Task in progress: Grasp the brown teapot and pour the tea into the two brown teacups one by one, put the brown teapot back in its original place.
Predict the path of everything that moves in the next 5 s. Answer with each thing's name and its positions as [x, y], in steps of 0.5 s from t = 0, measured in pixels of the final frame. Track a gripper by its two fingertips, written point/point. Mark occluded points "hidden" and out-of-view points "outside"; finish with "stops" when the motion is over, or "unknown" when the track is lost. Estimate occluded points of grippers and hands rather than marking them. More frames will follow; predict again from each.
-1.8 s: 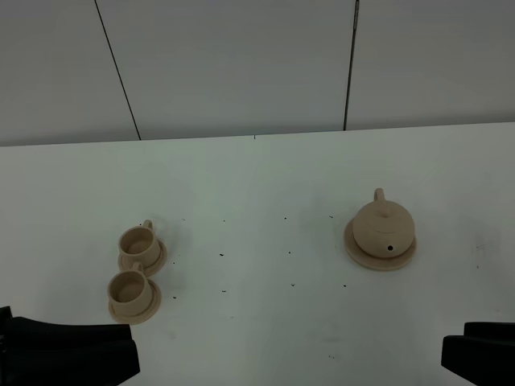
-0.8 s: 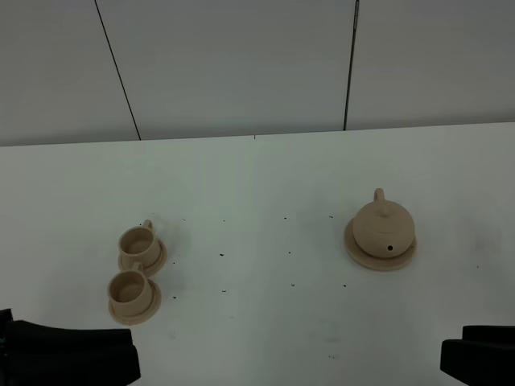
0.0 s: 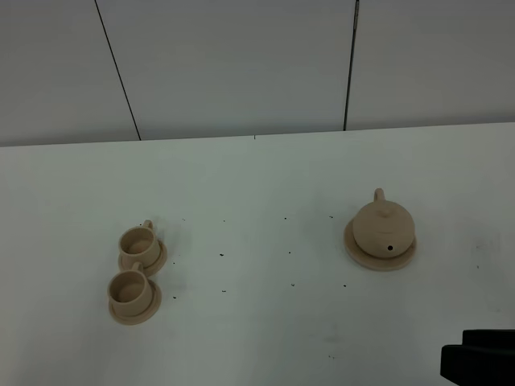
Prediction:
right gripper: [441, 360]/[463, 341] [443, 356]/[465, 336] [443, 356]/[465, 336] [443, 356]/[465, 336] [443, 356]/[465, 336] [433, 285]/[449, 270] [420, 191]/[428, 182] [399, 149]/[410, 146] [378, 157]/[403, 156] [377, 174]/[407, 167] [373, 183]/[404, 177]

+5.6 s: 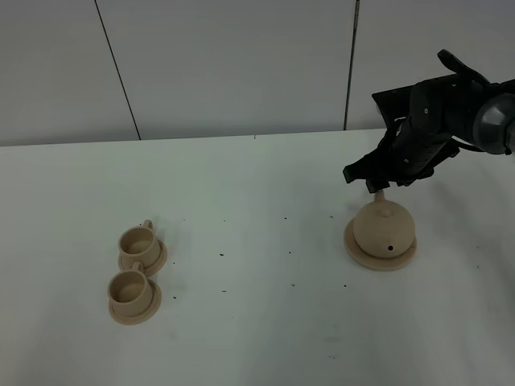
brown teapot: [384, 228] [384, 226] [385, 225] [387, 225] [390, 227] [393, 229] [395, 231] [394, 234] [391, 236] stops
right gripper: [373, 191]/[403, 185] [381, 191]/[411, 184] [389, 193]/[418, 185] [397, 199]/[426, 191] [407, 205]/[437, 198] [417, 211]/[447, 204] [425, 219]/[456, 213] [429, 230]/[461, 223] [429, 239]/[459, 231] [423, 224]/[455, 215] [417, 187]/[448, 178]

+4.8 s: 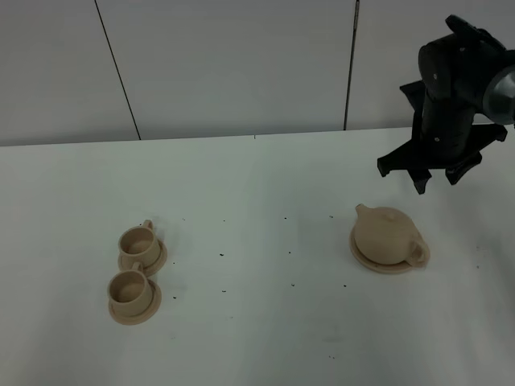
right gripper: [421, 193]/[452, 184] [411, 179]/[440, 170] [415, 209]/[441, 197] [420, 243]/[442, 229] [418, 248]/[437, 234] [417, 251]/[435, 237] [417, 254]/[435, 240] [418, 256]/[435, 242] [418, 256]/[435, 242] [421, 256]/[431, 246] [421, 256]/[430, 248]

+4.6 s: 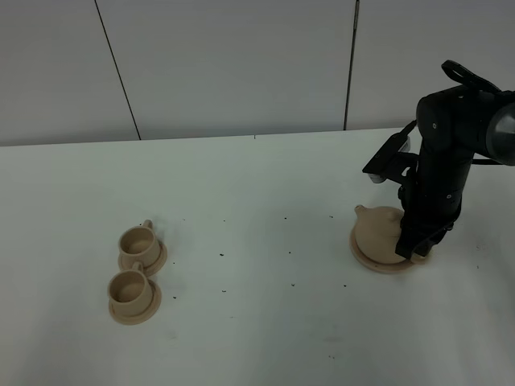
brown teapot: [389, 236] [388, 235] [388, 235] [389, 235] [390, 235] [391, 235] [391, 235] [387, 234] [382, 225] [358, 209] [312, 207]
right gripper: [421, 256]/[430, 247] [421, 256]/[429, 248] [421, 256]/[428, 248] [421, 255]/[428, 249] [422, 255]/[429, 249] [422, 253]/[429, 247] [422, 252]/[429, 246] [418, 249]/[424, 243] [412, 241]/[419, 234] [389, 227]/[395, 220] [343, 227]/[349, 221]

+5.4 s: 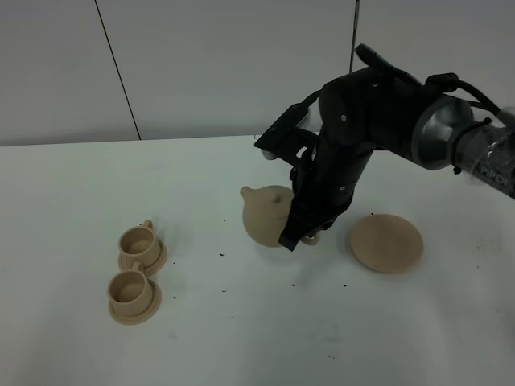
brown teapot: [275, 216] [226, 217] [195, 207] [188, 217] [185, 225] [170, 222] [170, 218] [168, 215] [166, 214] stops
right gripper: [307, 237]/[313, 231] [258, 236]/[264, 230] [228, 226]/[234, 220] [225, 231]/[230, 225] [222, 235]/[226, 229] [208, 226]/[211, 220] [208, 217]/[211, 211] [206, 210]/[209, 205] [203, 206]/[205, 201] [202, 200]/[204, 195] [199, 199]/[201, 193]

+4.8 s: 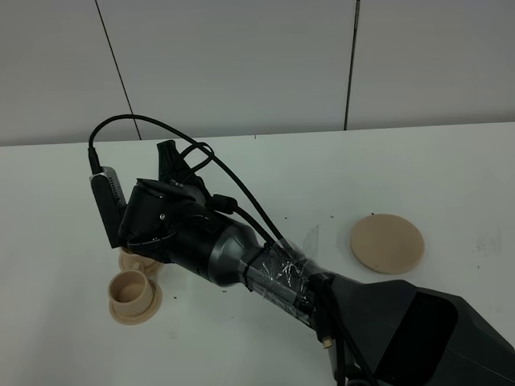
brown teapot: [165, 214] [166, 208] [167, 205] [172, 211] [173, 207] [171, 207] [165, 206] [163, 207] [162, 206] [161, 203] [158, 201]
right gripper: [200, 201]/[201, 195] [199, 194]/[200, 188] [199, 191]/[201, 185] [204, 196]/[206, 190] [205, 191]/[206, 186] [202, 190]/[202, 184] [195, 186]/[195, 181] [193, 186]/[193, 181] [191, 184]/[191, 178] [189, 181]/[188, 175] [185, 179]/[184, 173]

